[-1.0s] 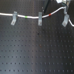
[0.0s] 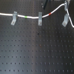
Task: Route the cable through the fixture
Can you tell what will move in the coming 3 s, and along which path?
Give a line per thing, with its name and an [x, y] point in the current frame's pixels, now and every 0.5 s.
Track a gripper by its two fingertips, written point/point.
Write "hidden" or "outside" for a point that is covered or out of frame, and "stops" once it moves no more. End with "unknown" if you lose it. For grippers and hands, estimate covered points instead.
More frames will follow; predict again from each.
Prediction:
white cable with colored marks: [42, 17] [42, 17] [42, 17] [42, 17] [43, 15] [44, 14] [44, 16]
robot gripper: [66, 11]/[67, 10] [65, 10]/[67, 10] [65, 10]/[67, 9] [64, 9]/[66, 9] [66, 8]/[68, 8] [67, 7]/[69, 7] [66, 8]/[68, 7]

